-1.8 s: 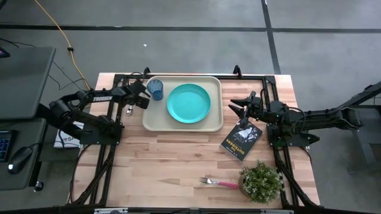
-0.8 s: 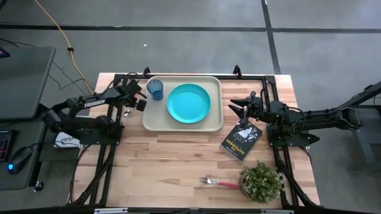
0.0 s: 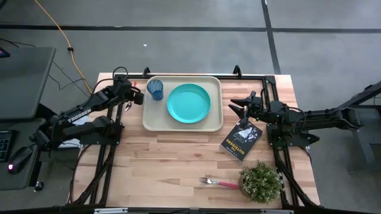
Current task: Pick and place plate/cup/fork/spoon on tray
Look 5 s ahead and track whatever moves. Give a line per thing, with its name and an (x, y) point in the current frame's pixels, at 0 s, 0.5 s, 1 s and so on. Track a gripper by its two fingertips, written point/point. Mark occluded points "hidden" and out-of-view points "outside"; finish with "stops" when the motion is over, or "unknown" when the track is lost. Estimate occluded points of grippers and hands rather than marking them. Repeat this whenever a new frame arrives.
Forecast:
spoon with red handle: (131, 97) (132, 96) (134, 93) (136, 90) (148, 89) (159, 97) (163, 107) (164, 111) (164, 111) (165, 112) (169, 109)
robot's left gripper: (133, 92)/(133, 92) (133, 92)/(133, 92) (137, 90)/(137, 90) (139, 86)/(139, 86) (151, 87)/(151, 87) (162, 95)/(162, 95) (166, 107)/(166, 107) (167, 110)/(167, 110) (167, 110)/(167, 110) (169, 109)/(169, 109) (171, 109)/(171, 109)

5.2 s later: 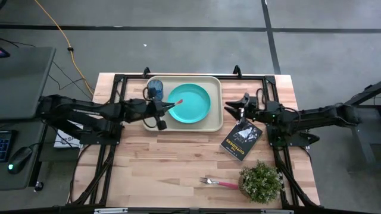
spoon with red handle: (170, 107) (181, 106) (184, 105) (186, 107) (189, 111) (190, 111) (194, 110) (202, 110) (207, 107) (208, 101) (200, 101)
robot's left gripper: (175, 105)/(175, 105) (185, 105)/(185, 105) (186, 107)/(186, 107) (186, 108)/(186, 108) (192, 112)/(192, 112) (192, 113)/(192, 113) (191, 111)/(191, 112) (180, 100)/(181, 105) (173, 105)/(175, 113) (171, 102)/(172, 110) (176, 105)/(174, 112)
robot's right gripper: (224, 107)/(225, 103) (211, 108)/(212, 105) (195, 111)/(197, 106) (194, 118)/(195, 111) (195, 121)/(196, 110) (193, 120)/(194, 111) (193, 115)/(193, 115) (202, 109)/(202, 109) (212, 108)/(212, 108) (218, 103)/(218, 103) (218, 106)/(218, 106)

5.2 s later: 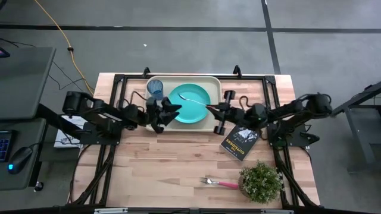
spoon with red handle: (196, 102) (189, 100) (182, 98) (176, 97) (174, 96) (170, 102) (166, 113) (167, 126) (175, 134) (181, 135) (183, 132)
robot's left gripper: (181, 107)/(180, 113) (175, 98)/(173, 104) (175, 94)/(172, 100) (174, 96)/(173, 99) (173, 91)/(173, 91) (171, 86)/(171, 86) (171, 91)/(171, 91) (168, 129)/(168, 129) (177, 139)/(177, 139) (184, 141)/(184, 141) (186, 135)/(186, 135)
robot's right gripper: (207, 106)/(207, 106) (195, 108)/(195, 108) (188, 107)/(188, 107) (188, 101)/(188, 101) (185, 103)/(185, 103) (185, 99)/(186, 97) (193, 112)/(196, 102) (186, 130)/(184, 121) (185, 143)/(180, 135) (186, 148)/(181, 141) (186, 148)/(183, 145)

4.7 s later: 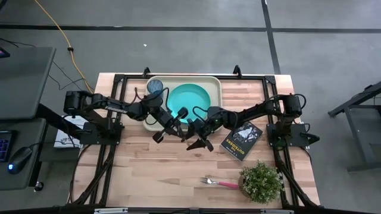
spoon with red handle: (183, 135) (183, 130) (188, 125) (208, 100) (205, 99) (200, 95) (195, 95) (193, 94) (187, 93) (174, 93) (152, 98)
robot's left gripper: (185, 139)/(185, 139) (186, 135)/(186, 135) (186, 122)/(183, 125) (192, 97)/(192, 99) (195, 97)/(196, 100) (193, 93)/(196, 100) (197, 89)/(201, 96) (197, 88)/(198, 88) (190, 78)/(190, 78) (180, 89)/(180, 90) (157, 96)/(157, 96)
robot's right gripper: (187, 150)/(182, 142) (185, 145)/(185, 145) (189, 137)/(189, 137) (206, 102)/(206, 102) (208, 95)/(208, 95) (203, 92)/(203, 92) (197, 95)/(197, 95) (200, 96)/(200, 96) (199, 98)/(204, 93) (208, 103)/(214, 95) (209, 103)/(216, 95)

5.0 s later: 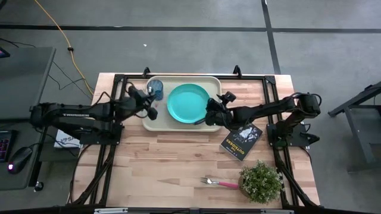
spoon with red handle: (152, 97) (151, 108) (153, 134) (156, 142) (159, 130) (162, 121) (168, 118) (172, 118) (171, 119) stops
robot's left gripper: (157, 95)/(157, 95) (155, 101)/(155, 101) (164, 130)/(164, 130) (165, 151)/(165, 151) (165, 128)/(165, 128) (165, 120)/(165, 120) (174, 118)/(174, 118) (178, 119)/(178, 119) (178, 121)/(178, 121) stops
robot's right gripper: (210, 103)/(216, 95) (206, 103)/(213, 95) (206, 103)/(213, 95) (191, 128)/(193, 118) (178, 142)/(181, 134) (177, 139)/(180, 133) (178, 133)/(180, 128) (178, 132)/(180, 128) (179, 132)/(180, 129) (181, 130)/(181, 130) (182, 129)/(182, 129)

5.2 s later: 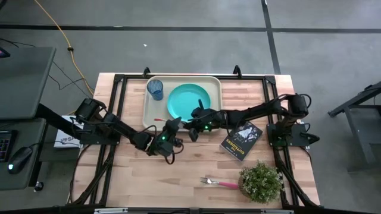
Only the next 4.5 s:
spoon with red handle: (171, 121) (179, 115) (187, 109) (194, 111) (188, 117) (186, 118) (185, 117) (183, 114) (166, 110) (160, 107)
robot's left gripper: (181, 119)/(180, 120) (182, 118)/(180, 121) (184, 116)/(183, 119) (181, 112)/(183, 121) (181, 121)/(181, 127) (182, 127)/(183, 133) (182, 129)/(182, 129) (176, 123)/(176, 123) (163, 117)/(163, 117) (159, 113)/(159, 113)
robot's right gripper: (183, 126)/(183, 126) (190, 118)/(190, 118) (195, 112)/(195, 112) (213, 112)/(213, 112) (205, 120)/(205, 120) (201, 123)/(201, 123) (202, 123)/(202, 123) (204, 123)/(204, 121) (216, 119)/(219, 112) (216, 114)/(219, 107)

